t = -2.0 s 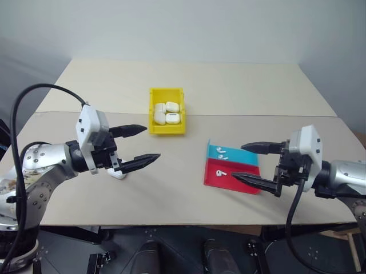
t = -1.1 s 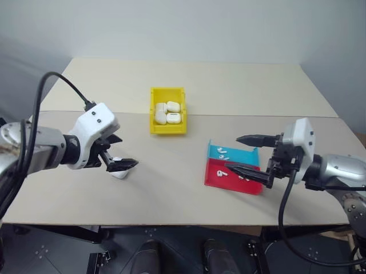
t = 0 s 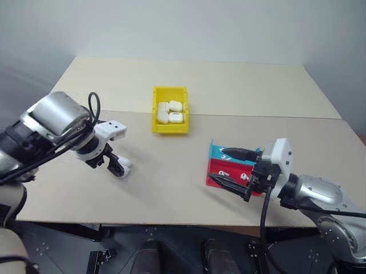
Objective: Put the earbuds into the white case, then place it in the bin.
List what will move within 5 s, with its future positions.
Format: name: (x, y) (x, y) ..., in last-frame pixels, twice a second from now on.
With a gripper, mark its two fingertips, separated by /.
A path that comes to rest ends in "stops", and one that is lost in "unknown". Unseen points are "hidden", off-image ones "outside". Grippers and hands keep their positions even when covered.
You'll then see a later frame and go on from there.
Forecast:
white earbud charging case: (118, 169) (119, 169) (119, 168) (126, 142) (138, 99) (187, 128) (189, 142) (192, 148) (192, 149) (192, 151) (189, 146)
white earbud: (221, 173) (221, 173) (221, 173) (221, 173) (221, 173) (221, 173) (221, 173) (221, 173) (221, 172) (220, 174) (219, 141)
left gripper: (109, 160)/(122, 174) (110, 163)/(127, 174) (112, 166)/(130, 174) (123, 141)/(138, 148) (139, 100)/(153, 107) (196, 120)/(198, 146) (200, 133)/(198, 159) (201, 140)/(200, 166) (201, 140)/(201, 167) (201, 142)/(201, 168) (198, 138)/(198, 164)
right gripper: (221, 150)/(208, 174) (221, 151)/(207, 174) (221, 151)/(206, 174) (223, 146)/(208, 170) (226, 136)/(212, 163) (226, 140)/(220, 165) (228, 159)/(223, 175) (223, 166)/(221, 183) (221, 167)/(218, 180) (220, 172)/(219, 177) (217, 140)/(216, 145)

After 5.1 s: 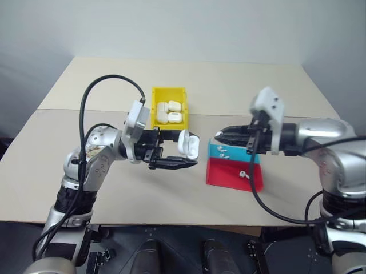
white earbud charging case: (189, 145) (193, 137) (196, 136) (195, 135) (193, 134) (185, 133) (180, 133) (180, 132) (181, 130) (182, 129) (189, 128)
white earbud: (219, 135) (214, 112) (202, 122) (198, 125) (197, 128) (190, 128) (184, 128) (184, 126) (185, 125) (186, 124) (193, 123)
white earbud: (220, 148) (220, 148) (220, 148) (220, 148) (220, 148) (220, 148) (220, 148) (219, 140) (219, 127) (218, 113) (207, 114)
left gripper: (198, 137)/(198, 163) (201, 130)/(203, 154) (203, 130)/(205, 153) (202, 128)/(205, 152) (200, 127)/(202, 151) (193, 126)/(195, 149) (188, 126)/(191, 149) (187, 125)/(191, 148) (188, 123)/(192, 146) (189, 122)/(193, 145) (196, 121)/(199, 144)
right gripper: (217, 134)/(215, 138) (213, 110)/(209, 116) (200, 120)/(196, 126) (207, 114)/(201, 125) (224, 102)/(214, 121) (222, 124)/(221, 142) (215, 136)/(218, 148) (215, 134)/(217, 143) (215, 122)/(216, 130) (216, 111)/(215, 117) (205, 113)/(203, 119)

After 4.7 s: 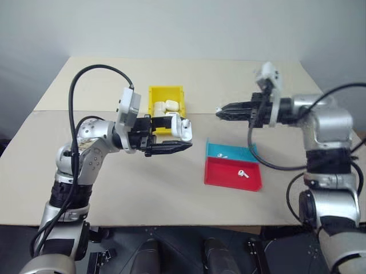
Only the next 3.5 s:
white earbud charging case: (182, 128) (193, 127) (193, 128) (194, 130) (199, 131) (204, 133) (200, 125) (168, 93)
white earbud: (186, 123) (198, 123) (198, 124) (198, 125) hidden hidden hidden hidden
white earbud: (219, 110) (198, 117) (197, 133) (198, 135) hidden hidden hidden hidden
left gripper: (189, 121)/(192, 144) (200, 122)/(204, 144) (200, 122)/(204, 146) (200, 123)/(202, 147) (204, 124)/(207, 146) (208, 125)/(211, 145) (201, 119)/(207, 136) (161, 94)/(176, 97)
right gripper: (218, 109)/(216, 114) (197, 116)/(194, 122) (197, 126)/(194, 131) (202, 130)/(193, 145) (202, 127)/(196, 138) (202, 124)/(199, 131) (207, 119)/(206, 122) (223, 124)/(222, 126)

